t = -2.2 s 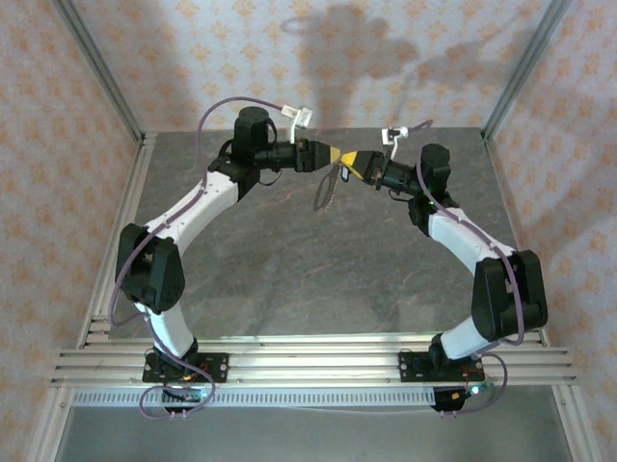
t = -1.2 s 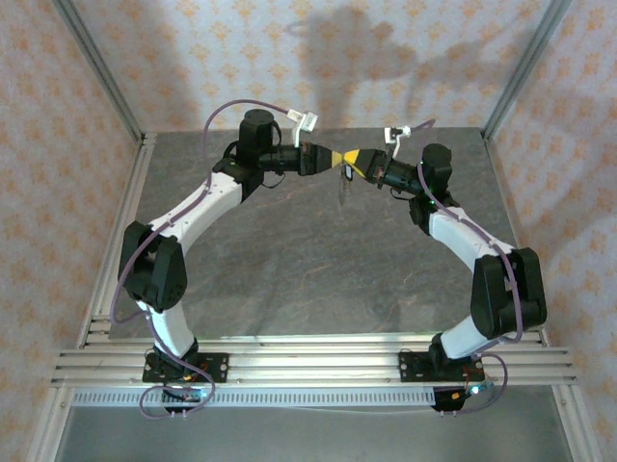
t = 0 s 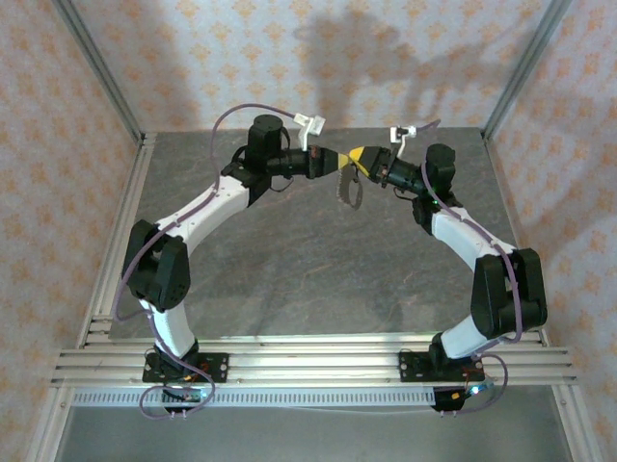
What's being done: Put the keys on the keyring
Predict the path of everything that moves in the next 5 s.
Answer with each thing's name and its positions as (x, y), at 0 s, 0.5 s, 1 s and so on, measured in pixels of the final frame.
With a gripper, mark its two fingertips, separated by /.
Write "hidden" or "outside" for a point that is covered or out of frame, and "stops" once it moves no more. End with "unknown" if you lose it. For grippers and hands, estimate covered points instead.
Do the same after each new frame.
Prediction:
large flat metal keyring: (350, 188) (350, 191) (347, 185) (342, 183) (339, 180) (344, 175) (345, 171) stops
key with black tag: (353, 168) (355, 167) (354, 167) (350, 166) (347, 163) (350, 158) stops
robot's left gripper: (346, 159)/(346, 159) (348, 158)/(348, 158) (348, 155)/(348, 155) (347, 153)/(347, 153) (344, 149)/(344, 149) (345, 142)/(345, 142) stops
robot's right gripper: (351, 153)/(351, 155) (356, 158)/(357, 162) (358, 164)/(358, 164) (349, 167)/(349, 167) (362, 169)/(364, 174) (385, 144)/(386, 149) (364, 135)/(365, 140) (357, 133)/(358, 137) (353, 132)/(354, 135) (353, 134)/(353, 137) (352, 138)/(353, 141)

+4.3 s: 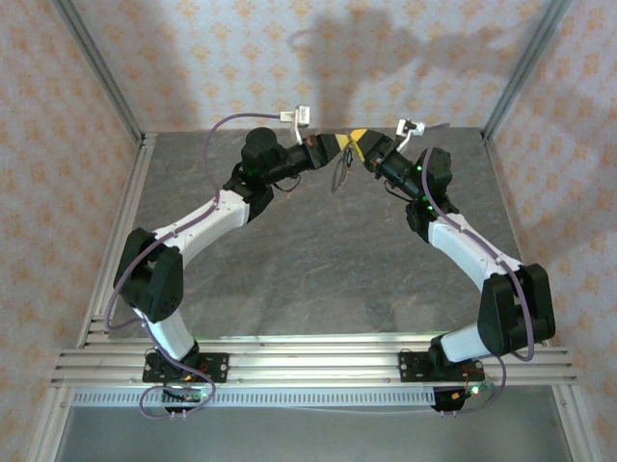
robot's left gripper: (346, 138)/(346, 138) (345, 138)/(345, 138) (346, 138)/(346, 138) (344, 139)/(346, 138) (319, 126)/(331, 122) (335, 126)/(344, 126) (339, 128)/(345, 127) (344, 129)/(347, 129) (345, 130)/(346, 129) (351, 134)/(351, 134) (350, 134)/(350, 134)
robot's right gripper: (353, 133)/(353, 137) (352, 137)/(353, 140) (352, 139)/(352, 140) (352, 139)/(352, 139) (359, 131)/(359, 131) (352, 128)/(352, 128) (351, 130)/(351, 130) (351, 131)/(351, 131) (351, 131)/(351, 131) (360, 131)/(361, 136) (361, 145)/(364, 150)

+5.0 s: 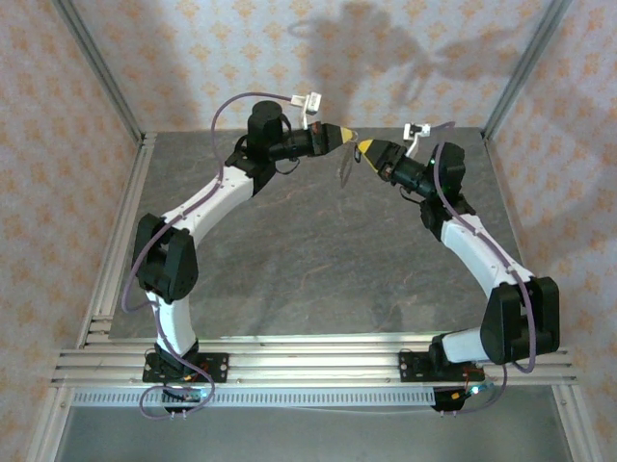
robot's left gripper: (350, 134)/(350, 134) (350, 132)/(350, 132) (351, 132)/(351, 132) (351, 129)/(351, 129) (351, 133)/(351, 133) (352, 128)/(352, 128) (351, 128)/(352, 128) (352, 127)/(352, 127) (352, 127)/(352, 127) (339, 122)/(347, 121) (330, 122)/(338, 124)
robot's right gripper: (361, 145)/(364, 150) (358, 150)/(362, 155) (352, 152)/(355, 154) (352, 155)/(352, 155) (344, 159)/(344, 159) (363, 175)/(368, 178) (377, 140)/(381, 144) (363, 126)/(364, 130) (359, 127)/(359, 127) (368, 125)/(368, 125) (366, 127)/(366, 127)

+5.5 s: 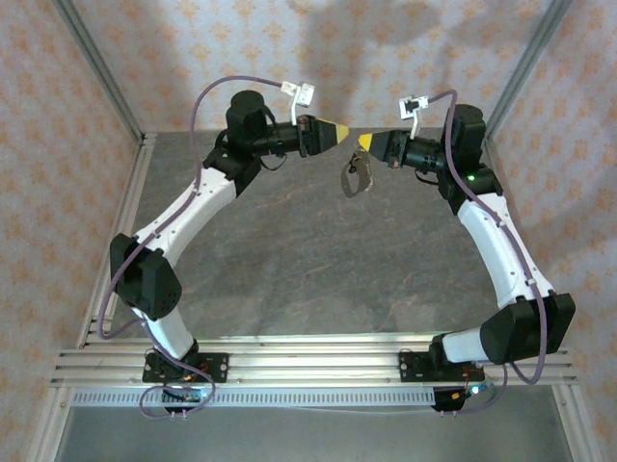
key with black tag: (354, 163) (354, 164) (353, 164) (356, 161) (358, 160) (362, 158) (365, 157) stops
robot's left gripper: (343, 127)/(347, 130) (351, 136)/(355, 140) (355, 141)/(357, 143) (356, 142)/(356, 142) (358, 145)/(358, 146) (360, 142)/(360, 142) (362, 141)/(362, 141) stops
robot's right gripper: (361, 139)/(361, 139) (360, 142)/(360, 142) (360, 141)/(360, 141) (359, 140)/(359, 140) (358, 140)/(358, 140) (361, 137)/(364, 137) (371, 143)/(374, 144) stops

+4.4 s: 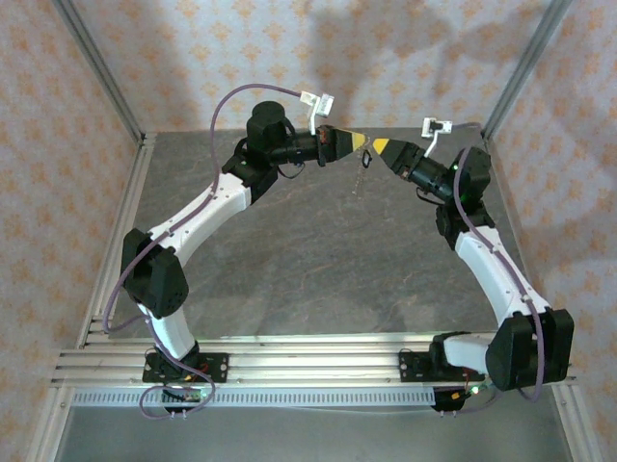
large flat metal keyring: (361, 172) (361, 173) (356, 172) (350, 161) (351, 166) (352, 169) (351, 164) (350, 159) stops
key with black tag: (366, 155) (366, 156) (365, 153) (360, 151) (360, 151) (362, 150) (362, 145) (362, 141) stops
robot's left gripper: (362, 137)/(362, 137) (362, 137)/(362, 137) (362, 137)/(362, 137) (362, 136)/(362, 136) (361, 136)/(361, 136) (355, 127)/(355, 127) (358, 120)/(358, 120) stops
robot's right gripper: (375, 142)/(377, 144) (374, 142)/(375, 143) (369, 149)/(369, 149) (363, 150)/(363, 150) (360, 150)/(361, 151) (395, 140)/(396, 141) (378, 120)/(378, 123) (366, 120)/(366, 123) (368, 117)/(369, 121) (371, 114)/(371, 117) (364, 117)/(364, 119)

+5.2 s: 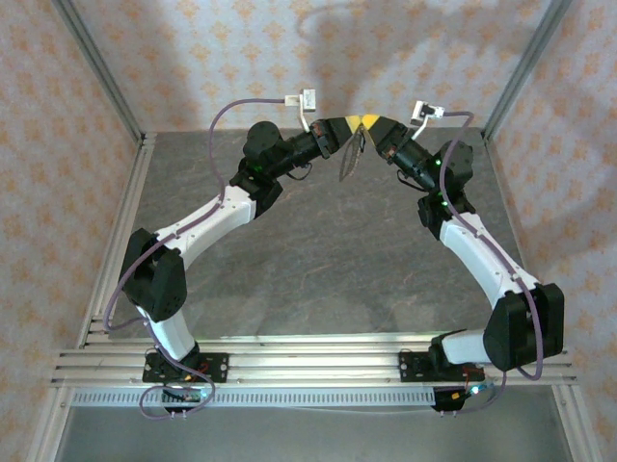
large flat metal keyring: (351, 157) (353, 158) (353, 161) (347, 166) (342, 170) (345, 172) (356, 170) (354, 162) stops
key with black tag: (362, 140) (363, 141) (362, 144) (358, 149) (354, 154) (356, 154) (358, 153) (360, 142) stops
robot's left gripper: (357, 119)/(357, 119) (354, 122)/(359, 122) (334, 113)/(344, 115) (347, 126)/(355, 131) (352, 133)/(354, 135) (353, 135)/(354, 135) (353, 134)/(353, 134) (353, 124)/(353, 124) stops
robot's right gripper: (364, 118)/(364, 119) (363, 123)/(363, 123) (366, 122)/(366, 123) (359, 133)/(359, 133) (358, 135)/(358, 135) (359, 135)/(359, 135) (378, 127)/(380, 130) (370, 133)/(371, 135) (364, 135)/(364, 135) (359, 136)/(359, 136) (379, 130)/(379, 131)

